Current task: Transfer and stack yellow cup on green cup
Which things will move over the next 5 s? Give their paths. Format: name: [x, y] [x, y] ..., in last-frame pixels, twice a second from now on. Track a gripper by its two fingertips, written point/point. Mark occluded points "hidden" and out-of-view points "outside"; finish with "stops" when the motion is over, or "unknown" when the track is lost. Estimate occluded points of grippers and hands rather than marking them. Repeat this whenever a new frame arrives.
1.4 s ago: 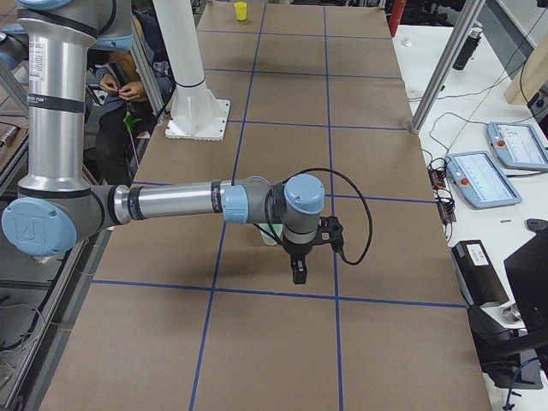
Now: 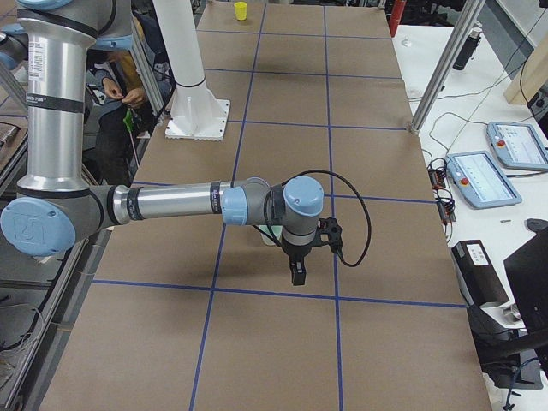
robot's left gripper: outside outside outside outside outside outside outside outside outside [247, 4]/[257, 0] [243, 11]/[252, 6]
robot's right gripper: [291, 252]/[296, 281] [290, 255]/[294, 284] [289, 258]/[293, 287] [288, 259]/[292, 288] [286, 260]/[290, 290] [283, 262]/[286, 292] [281, 264]/[284, 293] [281, 265]/[283, 295] [281, 264]/[284, 294] [282, 263]/[285, 292] [283, 261]/[286, 290]

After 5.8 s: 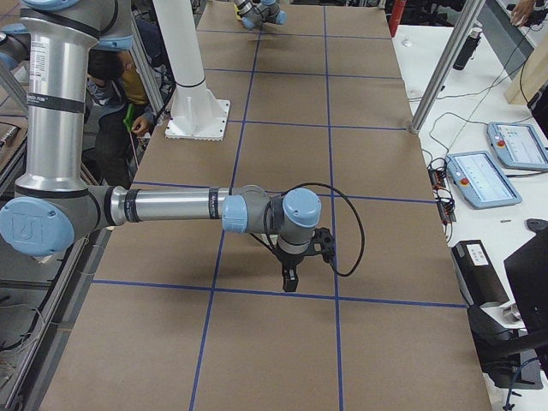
robot's left gripper: [237, 14]/[245, 9] [234, 13]/[242, 8] [234, 14]/[241, 9] [234, 12]/[240, 9] [234, 4]/[241, 2] outside outside outside outside outside outside
robot's right gripper: [283, 259]/[287, 287] [283, 258]/[286, 286] [284, 258]/[289, 286] [284, 257]/[289, 285] [285, 255]/[291, 283] [285, 254]/[291, 281] [288, 252]/[294, 279] [293, 249]/[300, 275] [297, 246]/[304, 272] [297, 245]/[305, 272] [300, 242]/[308, 269]

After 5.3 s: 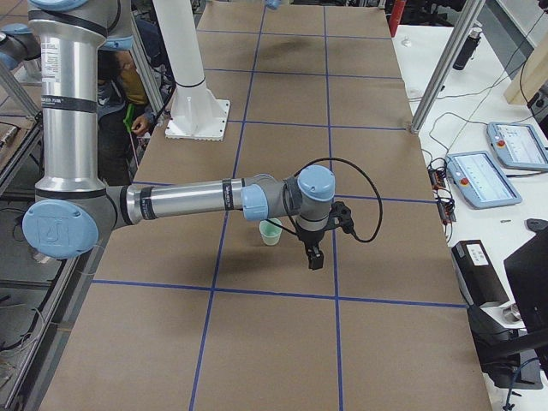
yellow cup: hidden hidden hidden hidden [321, 26] [307, 50] hidden hidden hidden hidden [295, 78]
robot's left gripper: outside outside/[337, 1] [341, 7]/[334, 12] [338, 16]/[328, 18] [325, 37]/[312, 37] [312, 61]/[298, 61] [307, 78]/[293, 78] [308, 81]/[294, 81] [306, 83]/[291, 83] stops
robot's right gripper: [303, 241]/[313, 267] [312, 235]/[323, 260] [314, 235]/[327, 259] [318, 219]/[330, 244] [332, 183]/[340, 209] [333, 140]/[339, 165] [325, 104]/[326, 127] [309, 86]/[308, 107] [297, 77]/[296, 98] [295, 75]/[293, 94] [296, 74]/[293, 93]

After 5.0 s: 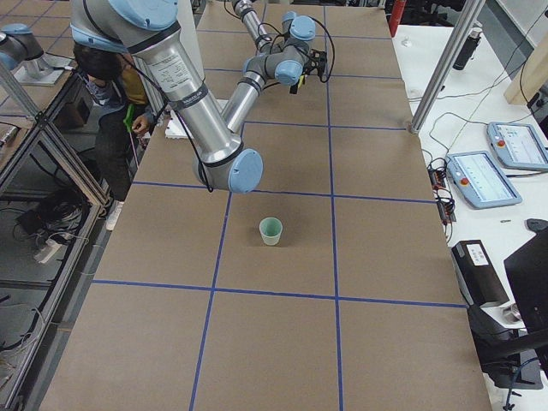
yellow cup: [295, 78] [295, 78] [294, 79] [293, 79] [296, 82] [301, 85] [320, 99] [339, 127] [346, 149] [345, 167] [343, 177]
robot's left gripper: [303, 85]/[289, 85] [301, 85]/[287, 86] [300, 85]/[286, 86] [300, 85]/[285, 86] [302, 84]/[284, 85] [306, 86]/[286, 87] [307, 86]/[287, 88] [312, 85]/[292, 87] [330, 78]/[311, 83] [355, 63]/[340, 71] [365, 48]/[355, 59]
robot's right gripper: [296, 74]/[293, 93] [295, 76]/[293, 94] [294, 77]/[291, 95] [292, 84]/[292, 87] [293, 86]/[293, 87] [298, 92]/[298, 93] [317, 105]/[317, 106] [341, 131]/[341, 132] [352, 160]/[352, 161] [352, 177]/[352, 178] [348, 187]/[348, 188]

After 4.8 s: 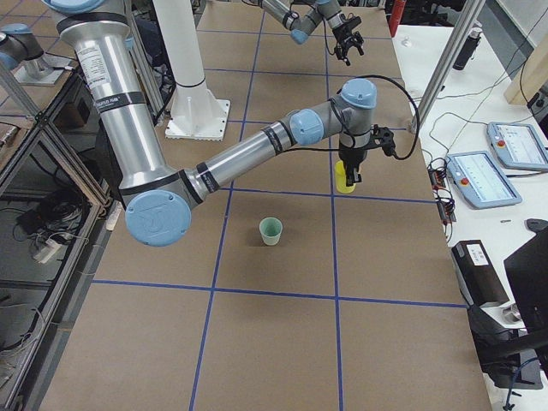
yellow cup: [345, 176] [342, 179] [338, 181] [333, 183] [324, 187] [314, 190] [287, 203] [276, 213] [271, 221] stops
robot's left gripper: [362, 56]/[350, 66] [365, 39]/[355, 51] [356, 11]/[346, 23] outside/[324, 2] outside outside stops
robot's right gripper: [349, 184]/[350, 185] [345, 188]/[346, 189] [340, 191]/[340, 192] [338, 190]/[338, 191] [336, 187]/[336, 189] [320, 196]/[320, 197] [286, 212]/[286, 214] [270, 216]/[270, 218] [270, 225]/[270, 226] stops

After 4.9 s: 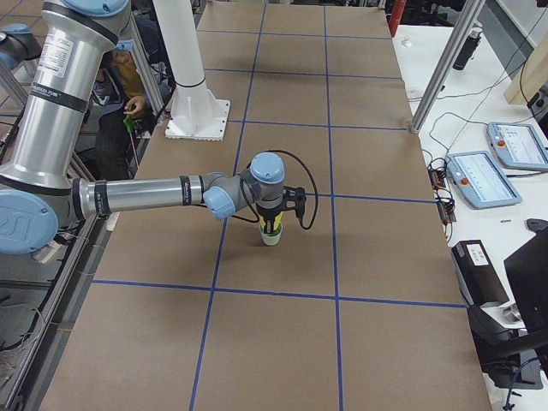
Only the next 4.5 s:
robot's right gripper: [271, 226]/[271, 227] [273, 216]/[272, 233] [274, 223]/[275, 248] [276, 254]/[278, 282] [293, 259]/[296, 287] [292, 261]/[295, 289] stops

